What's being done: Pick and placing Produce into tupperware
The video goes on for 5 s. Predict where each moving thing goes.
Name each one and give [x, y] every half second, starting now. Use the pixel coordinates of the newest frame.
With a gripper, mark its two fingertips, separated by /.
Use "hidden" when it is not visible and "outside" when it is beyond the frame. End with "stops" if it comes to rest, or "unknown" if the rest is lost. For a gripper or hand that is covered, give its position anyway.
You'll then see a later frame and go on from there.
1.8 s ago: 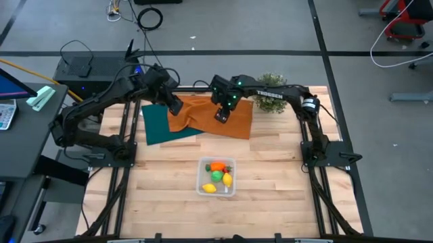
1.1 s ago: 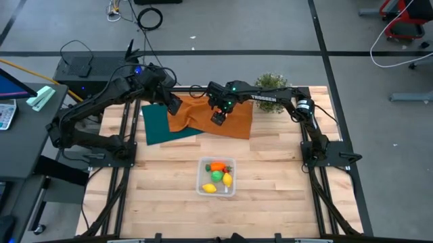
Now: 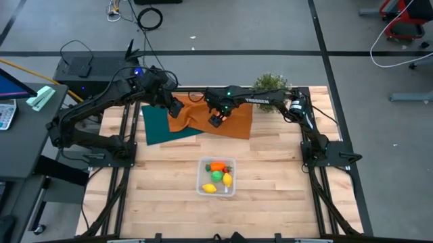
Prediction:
robot's right gripper: [217, 121]/[226, 112] [216, 122]/[224, 113] [218, 121]/[223, 115] [218, 121]/[224, 115] [221, 124]/[226, 117] [229, 143]/[232, 134] [238, 166]/[238, 156] [231, 174]/[230, 164] [223, 183]/[223, 173] [219, 188]/[221, 178] [219, 190]/[221, 180]

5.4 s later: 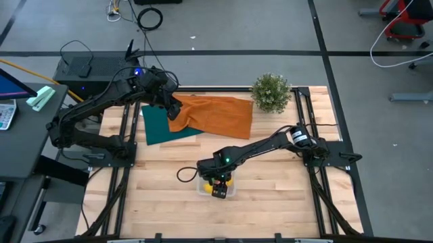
robot's right gripper: [219, 191]/[222, 180] [222, 188]/[224, 178] [219, 155]/[219, 154] [221, 123]/[221, 123] [249, 124]/[249, 124] [271, 125]/[271, 125] [278, 127]/[278, 127] [280, 127]/[280, 127] [276, 129]/[276, 129] [274, 138]/[274, 138] [270, 145]/[270, 145]

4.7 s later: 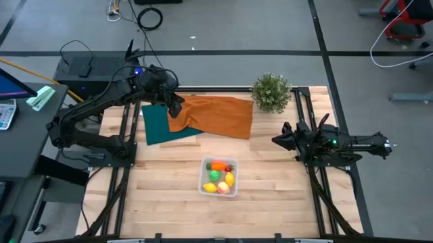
robot's left gripper: [184, 99]/[184, 100] [184, 99]/[184, 100] [184, 99]/[184, 100] [184, 99]/[184, 100] [193, 91]/[193, 91] [168, 82]/[168, 82] [130, 82]/[130, 82] [134, 93]/[134, 93] [139, 106]/[139, 106] [143, 112]/[143, 112] [136, 111]/[136, 111]

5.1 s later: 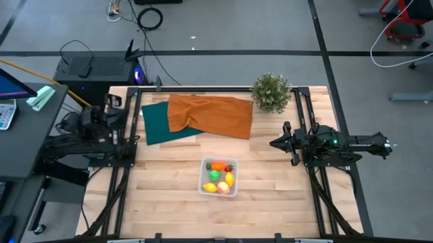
robot's left gripper: [130, 109]/[130, 109] [109, 106]/[109, 106] [92, 107]/[92, 107] [114, 117]/[114, 117] [159, 129]/[159, 129] [170, 139]/[170, 139] [171, 144]/[171, 144] stops

